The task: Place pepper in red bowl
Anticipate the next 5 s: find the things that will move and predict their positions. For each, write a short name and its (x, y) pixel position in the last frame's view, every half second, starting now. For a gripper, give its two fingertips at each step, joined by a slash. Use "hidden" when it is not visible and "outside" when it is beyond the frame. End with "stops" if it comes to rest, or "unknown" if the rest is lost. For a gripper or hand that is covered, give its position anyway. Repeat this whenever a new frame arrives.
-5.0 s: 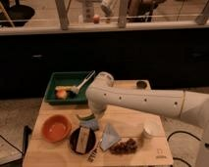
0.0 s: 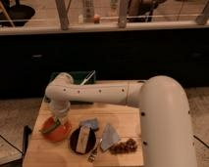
green pepper: (51, 128) (51, 128) (52, 127) (52, 127) (53, 127) (53, 126) (53, 126) (54, 126) stops
robot's right gripper: (59, 125)/(58, 124) (59, 125)/(58, 124) (59, 125)/(58, 124) (60, 125)/(58, 124) (61, 124)/(59, 123) (61, 123)/(60, 123) (61, 123)/(60, 122) (62, 122)/(60, 122) stops

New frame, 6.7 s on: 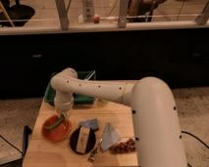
robot's right gripper: (65, 122)/(59, 119) (71, 124)/(53, 116) (73, 124)/(52, 115) stops

